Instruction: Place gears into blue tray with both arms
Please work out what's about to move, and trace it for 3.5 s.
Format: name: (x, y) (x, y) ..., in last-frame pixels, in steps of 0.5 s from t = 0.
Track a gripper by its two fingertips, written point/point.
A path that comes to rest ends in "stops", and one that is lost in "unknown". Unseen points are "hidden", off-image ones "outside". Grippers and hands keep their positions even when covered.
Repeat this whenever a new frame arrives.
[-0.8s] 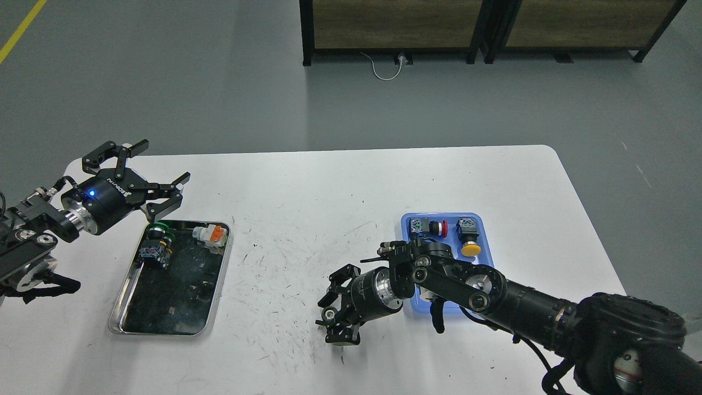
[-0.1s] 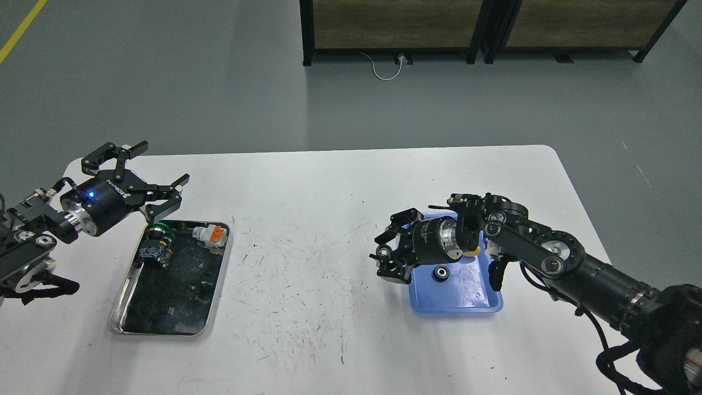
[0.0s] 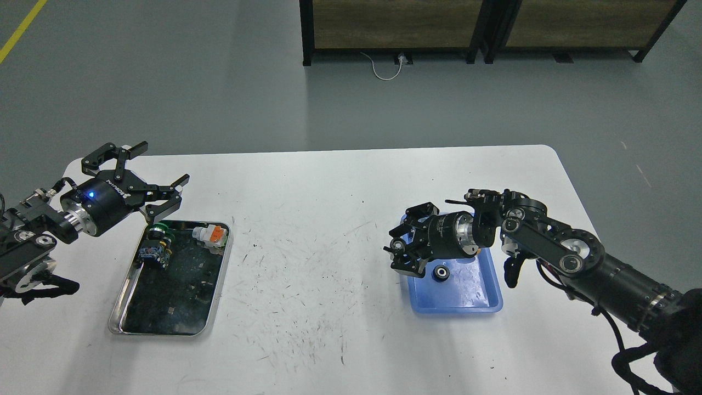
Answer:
small black gear: (397, 245) (423, 260) (449, 276) (457, 284) stops
robot's left gripper: (175, 149)/(166, 177) (176, 156)/(166, 185) (176, 156)/(166, 184) (176, 154)/(166, 183) (169, 148)/(160, 178) (100, 87)/(115, 128) (88, 42)/(109, 90) (89, 27)/(112, 77)
robot's right gripper: (379, 225)/(389, 232) (417, 232)/(426, 240) (441, 249)/(450, 259) (443, 257)/(460, 275) (458, 184)/(472, 217) (535, 93)/(521, 137) (570, 78)/(543, 122) (567, 38)/(550, 85)

